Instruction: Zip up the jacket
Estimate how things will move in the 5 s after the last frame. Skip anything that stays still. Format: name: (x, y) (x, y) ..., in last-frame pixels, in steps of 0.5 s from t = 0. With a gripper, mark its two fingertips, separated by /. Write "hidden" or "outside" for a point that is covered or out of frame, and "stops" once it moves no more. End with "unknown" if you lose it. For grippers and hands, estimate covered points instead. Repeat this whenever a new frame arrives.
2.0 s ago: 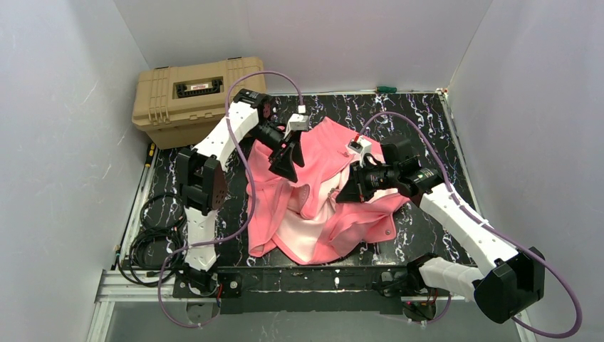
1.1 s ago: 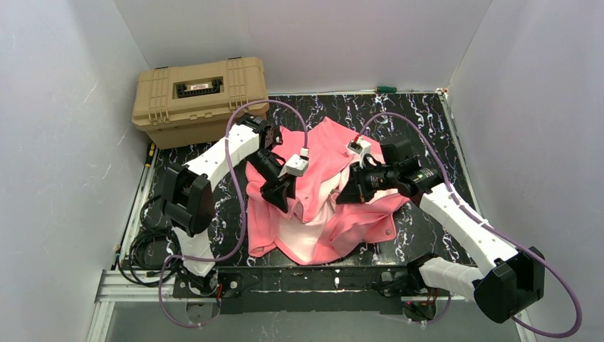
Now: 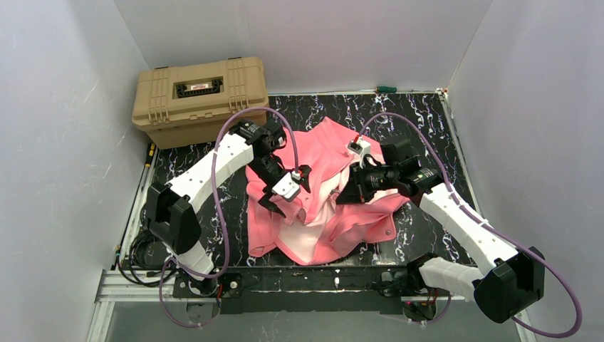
robot's left gripper: (309, 193)/(286, 217) (305, 199)/(278, 218) (305, 201)/(277, 221) (305, 205)/(276, 224) (300, 211)/(274, 226) (294, 216)/(279, 224) (295, 222)/(292, 223) (309, 219)/(294, 232) (309, 199)/(289, 221) (313, 194)/(292, 218) (311, 194)/(294, 215)

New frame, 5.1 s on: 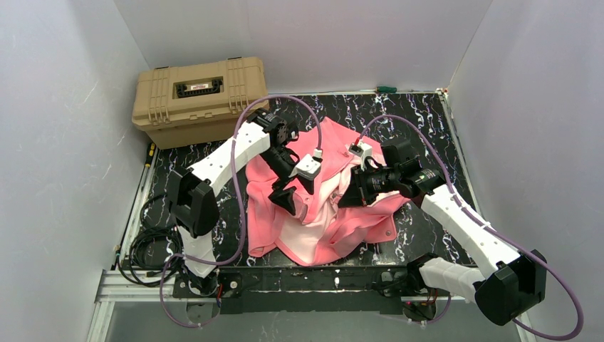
pink jacket: (321, 196) (321, 196) (321, 196) (324, 191) (327, 174) (328, 186) stops
robot's left gripper: (311, 196)/(295, 215) (305, 207)/(298, 215) (301, 222)/(301, 223) (303, 177)/(303, 178) (290, 73)/(291, 75) (304, 177)/(303, 179) (313, 171)/(313, 173) (316, 176)/(316, 178) stops
robot's right gripper: (338, 203)/(338, 203) (339, 203)/(339, 203) (339, 204)/(339, 204) (343, 189)/(343, 189) (354, 172)/(354, 172) (349, 193)/(349, 193) (331, 204)/(331, 204) (336, 194)/(336, 194) (331, 195)/(331, 195) stops

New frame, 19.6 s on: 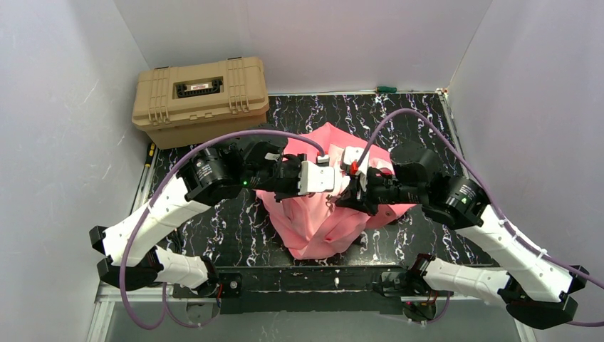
robot's left gripper: (314, 186)/(314, 188) (310, 207)/(310, 209) (311, 197)/(311, 199) (304, 209)/(304, 211) (294, 202)/(297, 210) (299, 192)/(305, 213) (301, 200)/(303, 226) (299, 184)/(305, 211) (302, 184)/(305, 198) (299, 191)/(305, 210) (292, 213)/(290, 241)
robot's right gripper: (335, 201)/(335, 201) (337, 203)/(337, 203) (331, 210)/(331, 210) (332, 210)/(332, 210) (334, 214)/(334, 214) (331, 218)/(331, 218) (330, 218)/(330, 218) (328, 220)/(328, 220) (320, 218)/(320, 218) (323, 217)/(323, 217) (324, 220)/(324, 220)

